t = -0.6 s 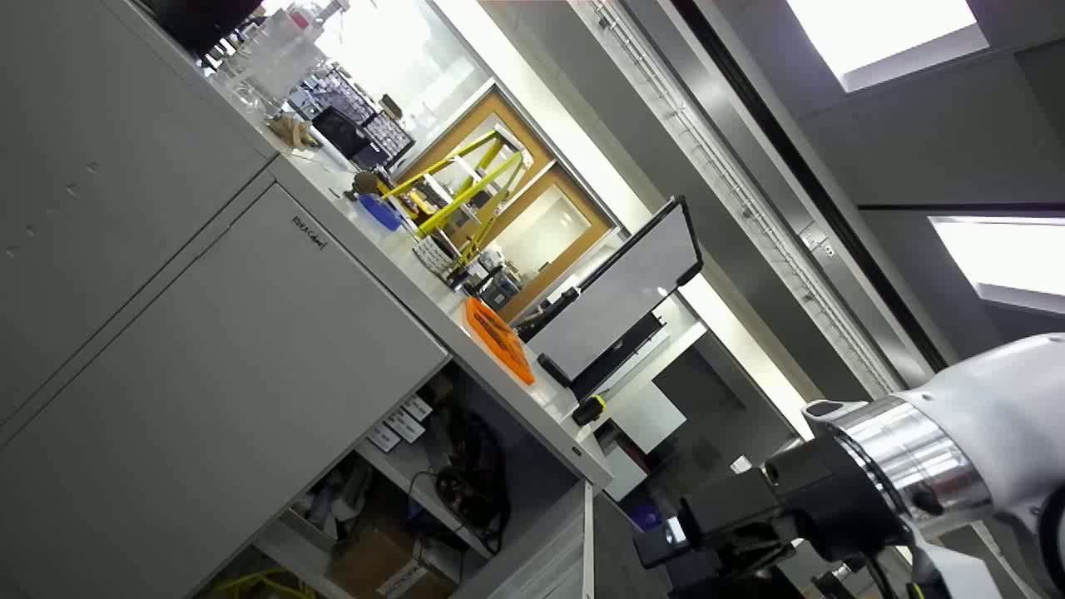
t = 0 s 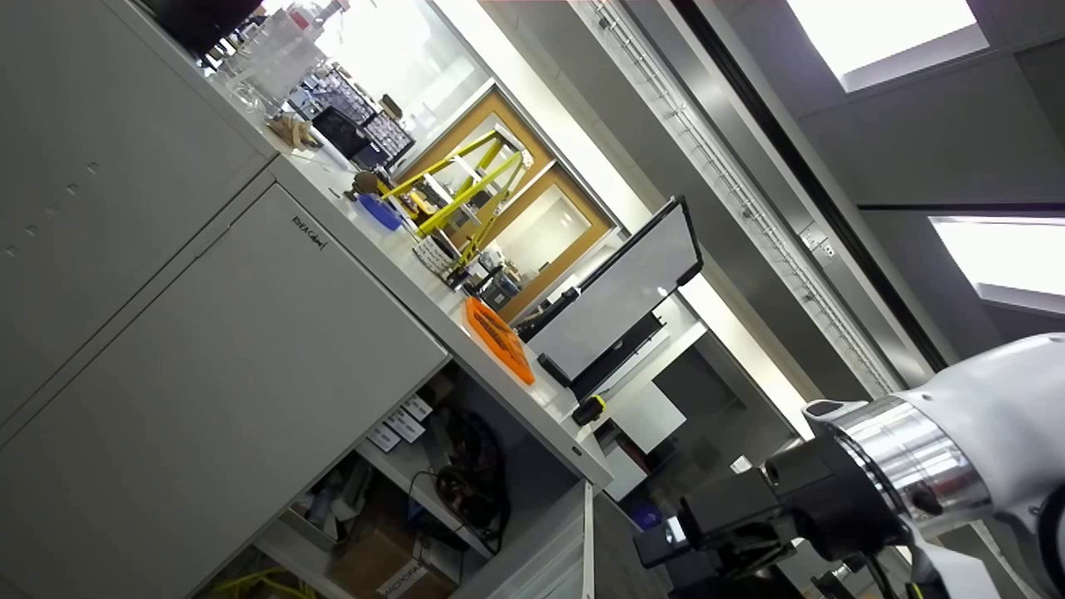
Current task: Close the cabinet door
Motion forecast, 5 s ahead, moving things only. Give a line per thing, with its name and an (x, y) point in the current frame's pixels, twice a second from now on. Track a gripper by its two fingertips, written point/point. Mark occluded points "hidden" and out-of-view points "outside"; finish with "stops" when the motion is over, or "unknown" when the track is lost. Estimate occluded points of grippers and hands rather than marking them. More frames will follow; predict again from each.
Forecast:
grey metal cabinet door: (553, 571) (553, 571) (553, 571) (553, 571) (553, 571) (553, 571) (552, 571) (535, 570) (485, 565) (453, 558) (441, 550)
gripper: (669, 577)/(640, 556) (679, 552)/(643, 519) (682, 561)/(649, 540) (668, 564)/(633, 556) (664, 571)/(628, 564) outside outside outside (524, 580)/(524, 580) (509, 531)/(509, 531) (497, 493)/(497, 492)

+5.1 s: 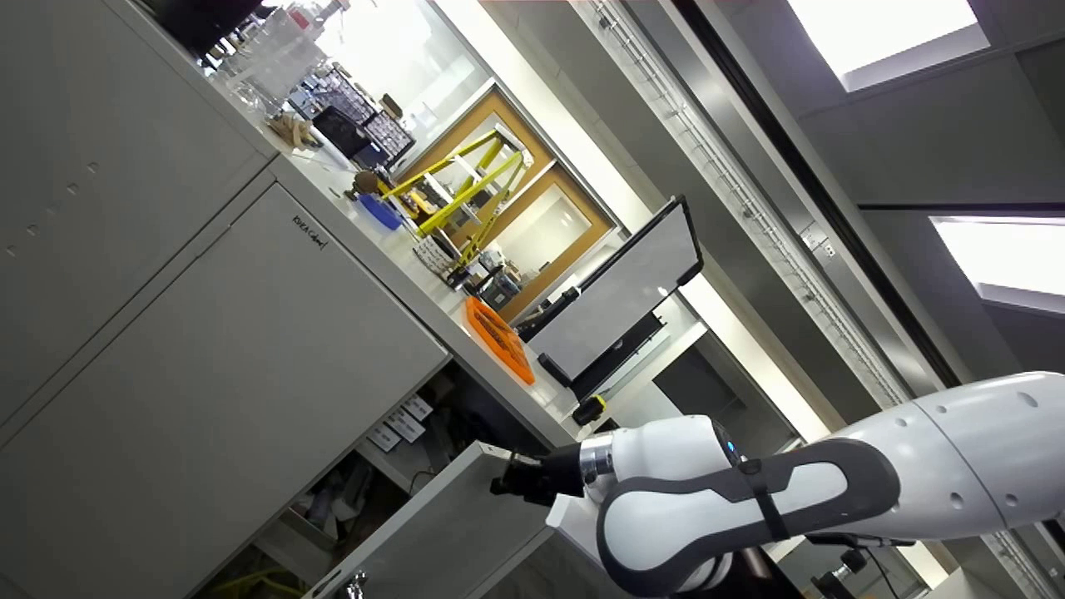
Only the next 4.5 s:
grey metal cabinet door: (439, 549) (430, 543) (421, 537) (414, 532) (409, 527) stops
gripper: (494, 489)/(494, 489) (488, 459)/(487, 458) (495, 431)/(495, 430) (480, 428)/(480, 428) (479, 419)/(479, 418) (479, 417)/(479, 417) (475, 413)/(475, 413) (475, 410)/(475, 410) (475, 412)/(475, 412) (486, 437)/(485, 436)

